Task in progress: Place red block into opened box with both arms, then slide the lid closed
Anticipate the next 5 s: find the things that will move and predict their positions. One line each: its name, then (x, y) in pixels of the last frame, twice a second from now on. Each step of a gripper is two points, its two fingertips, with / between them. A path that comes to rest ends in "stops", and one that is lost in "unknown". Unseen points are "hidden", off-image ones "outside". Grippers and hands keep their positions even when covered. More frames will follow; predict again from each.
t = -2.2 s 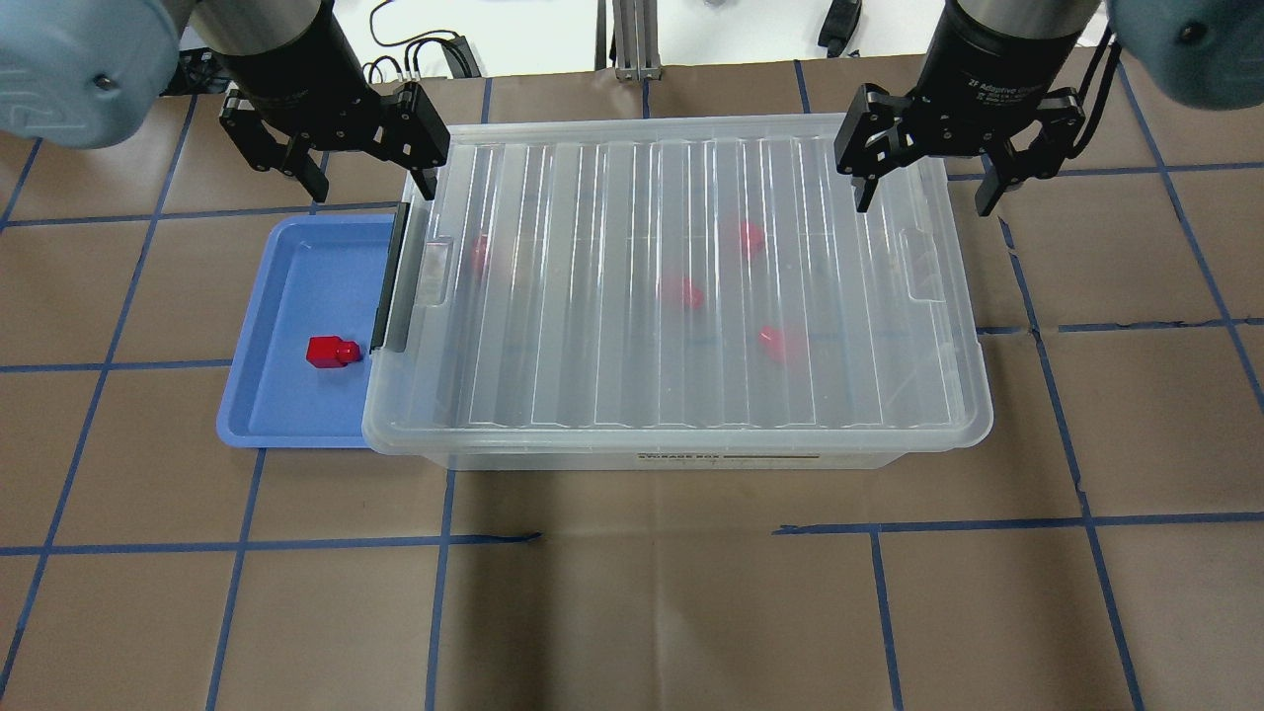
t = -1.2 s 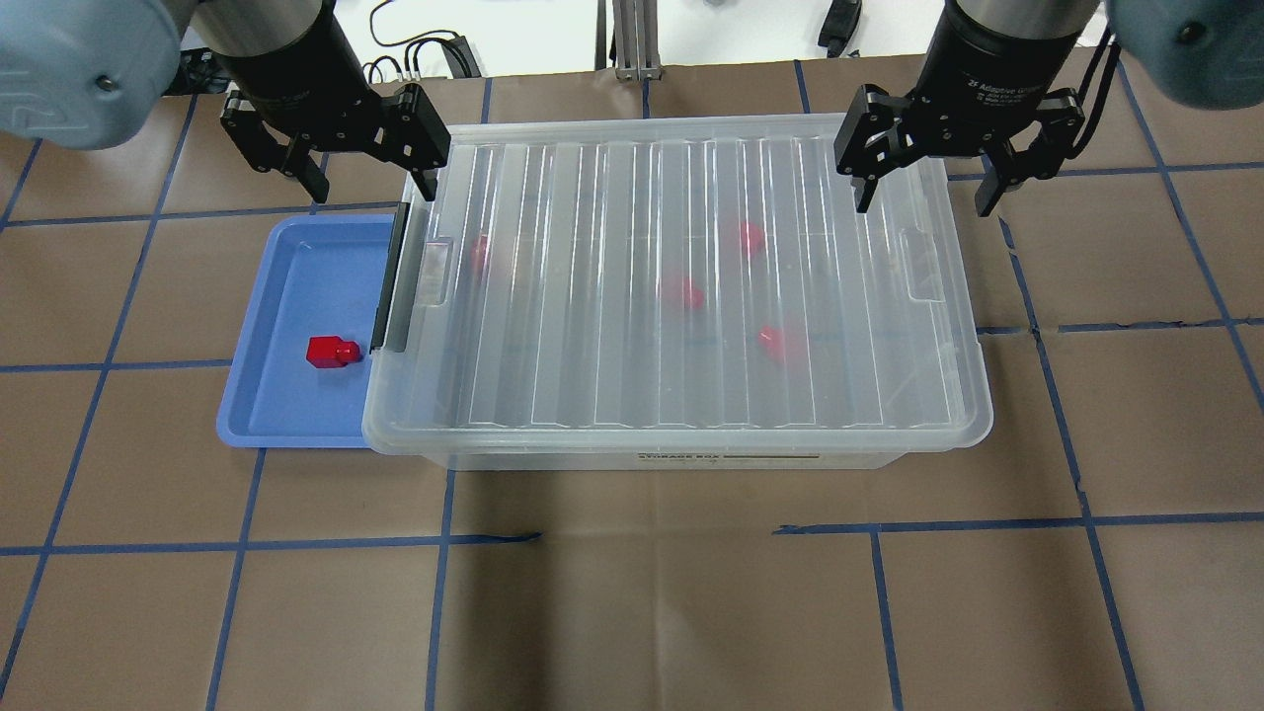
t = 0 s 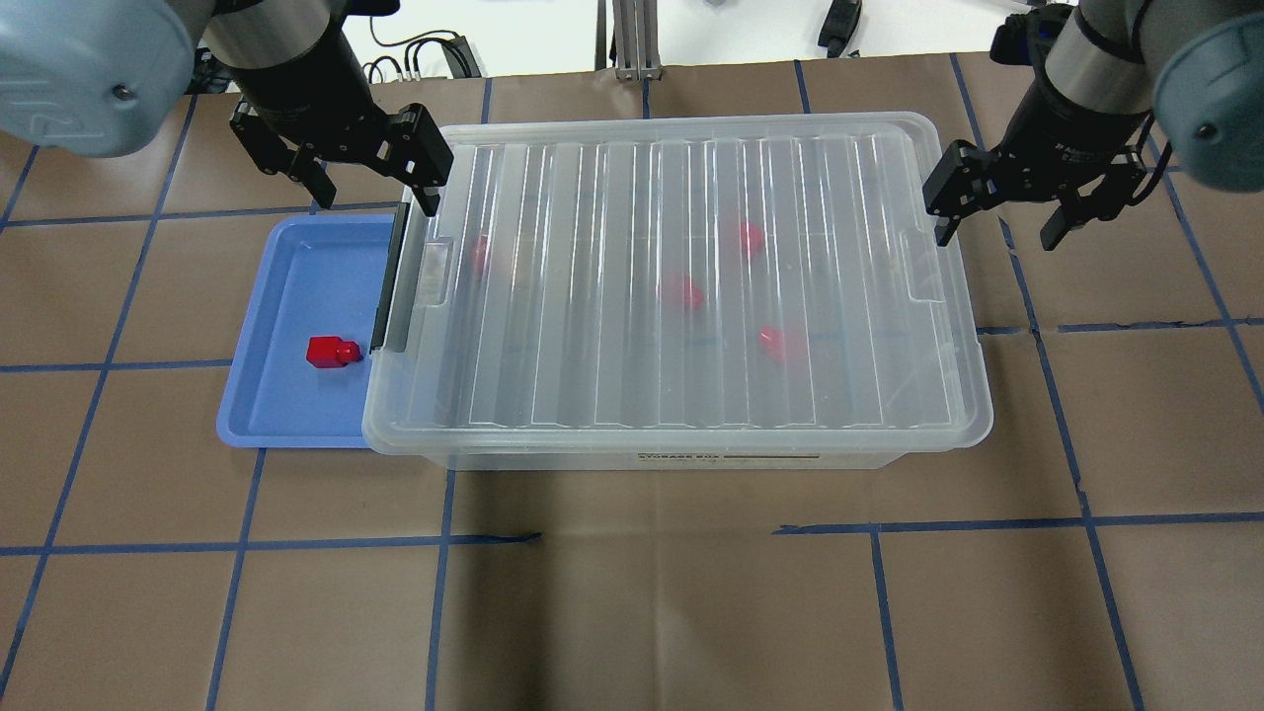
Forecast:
clear plastic lid: (677, 284) (677, 284) (677, 284) (710, 283) (748, 282) (792, 282) (843, 283) (894, 284) (921, 284) stops
robot's left gripper: (336, 201)/(430, 208) (334, 199)/(423, 219) (331, 186)/(416, 212) (320, 191)/(391, 227) (277, 201)/(328, 246) (266, 217)/(292, 268) (270, 234)/(271, 295) (287, 268)/(278, 332) (312, 315)/(297, 375) (334, 332)/(320, 389) (338, 336)/(327, 380)
robot's right gripper: (943, 238)/(1041, 243) (945, 285)/(1034, 290) (943, 297)/(1030, 300) (964, 293)/(1049, 292) (1016, 293)/(1100, 289) (1059, 293)/(1144, 289) (1118, 296)/(1205, 293) (1176, 302)/outside (1214, 306)/outside (1237, 283)/outside (1198, 207)/outside

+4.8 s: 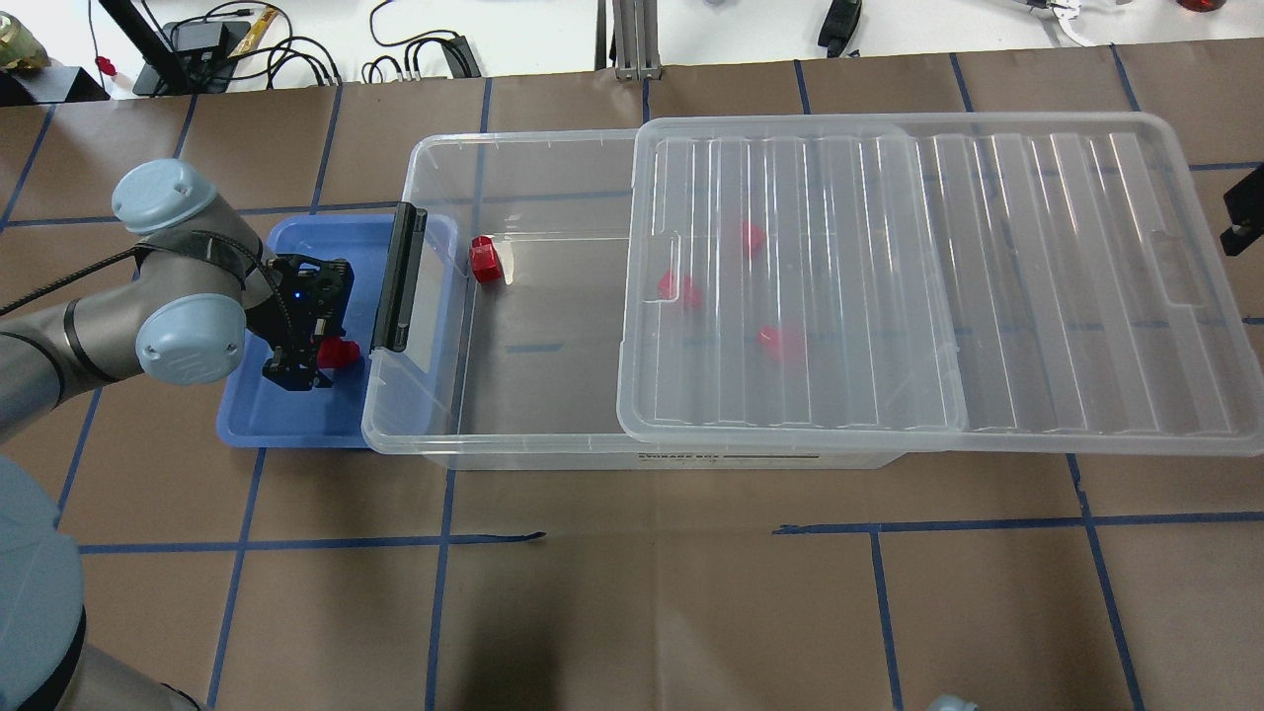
red block: (332, 352) (326, 343) (307, 310) (315, 262) (412, 246) (484, 273) (515, 327) (526, 352) stops
robot's left gripper: (339, 334)/(326, 384) (334, 341)/(328, 363) (313, 304)/(307, 328) (317, 252)/(309, 278) (411, 236)/(409, 263) (484, 261)/(483, 287) (514, 318)/(514, 342) (528, 341)/(527, 365) (522, 321)/(522, 371) (495, 280)/(492, 340) (439, 243)/(447, 307)
robot's right gripper: (1229, 246)/outside (1116, 167)/(1241, 175) (934, 172)/(1053, 182) (879, 187)/(996, 195) (850, 197)/(965, 199) (854, 194)/(968, 197) (855, 192)/(969, 194) (857, 192)/(971, 194) (861, 193)/(975, 195) stops

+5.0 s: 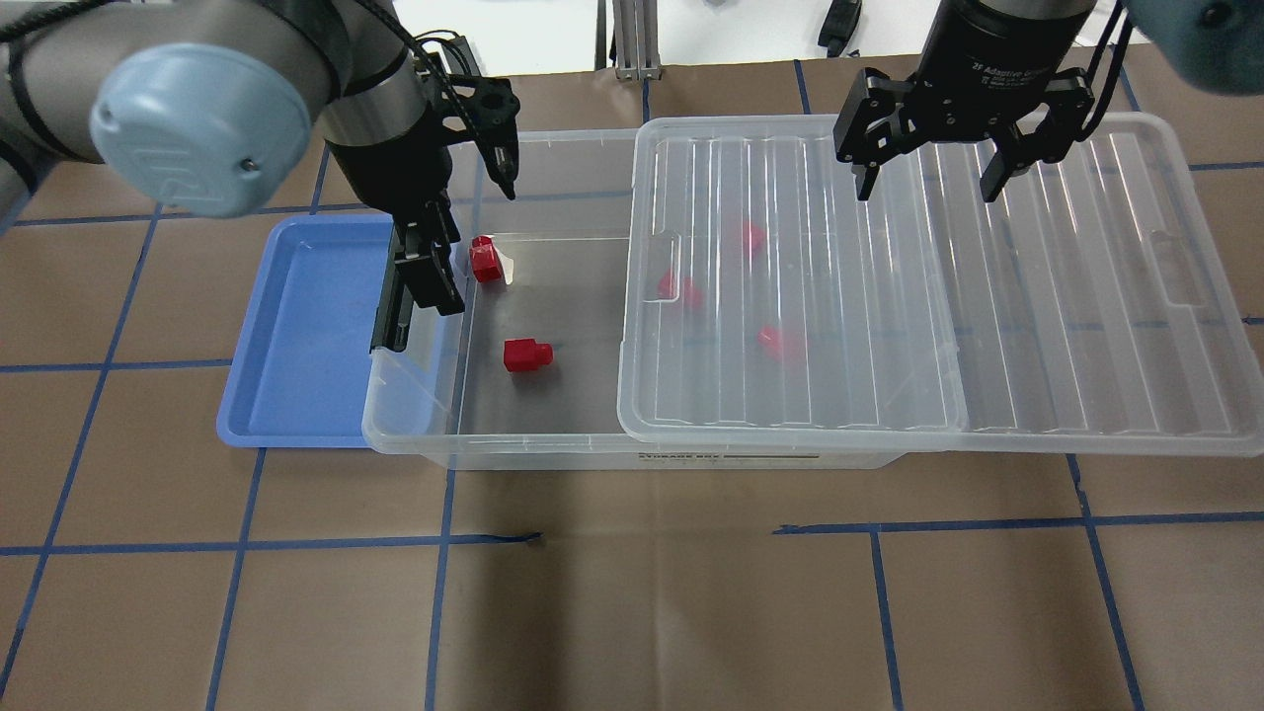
clear plastic lid: (926, 284) (926, 284) (926, 284) (926, 284) (926, 284) (926, 284) (911, 284) (892, 284) (863, 282) (833, 280) (804, 280)
robot's left gripper: (448, 246)/(453, 309) (362, 215)/(406, 272) (312, 191)/(392, 218) (301, 198)/(391, 205) stops
robot's right gripper: (868, 193)/(982, 194) (974, 178)/(1089, 176) (1152, 182)/(1262, 180) outside outside (1251, 275)/outside (1221, 298)/outside (1197, 291)/outside (1166, 285)/(1257, 283) (1133, 281)/(1224, 279) (1101, 281)/(1190, 280)

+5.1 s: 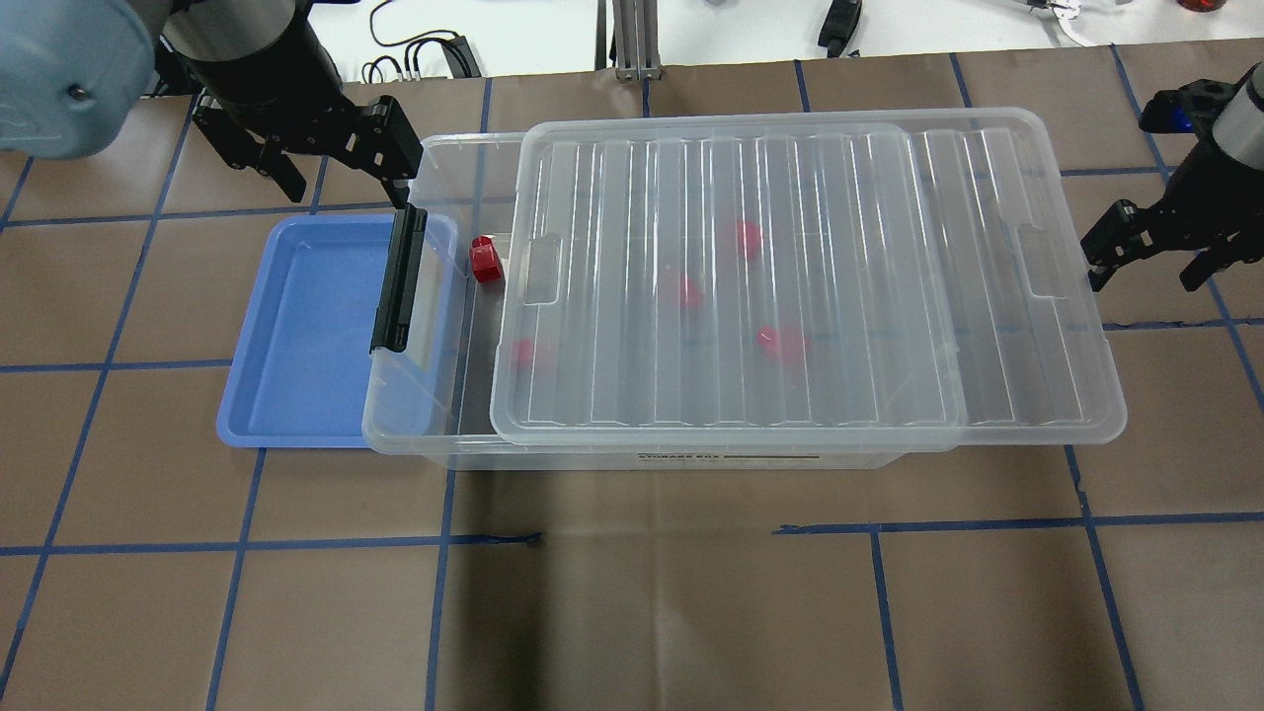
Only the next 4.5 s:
clear plastic lid: (798, 280) (761, 284) (743, 283) (718, 282) (700, 282) (691, 282) stops
robot's right gripper: (1094, 285)/(1183, 284) (1059, 289)/(1147, 288) (1037, 286)/(1124, 287) (1011, 283)/(1097, 286) (985, 283)/(1070, 286) (977, 281)/(1062, 285) (992, 246)/(1083, 249) (965, 186)/(1072, 192) (877, 183)/(994, 189) (866, 205)/(982, 211)

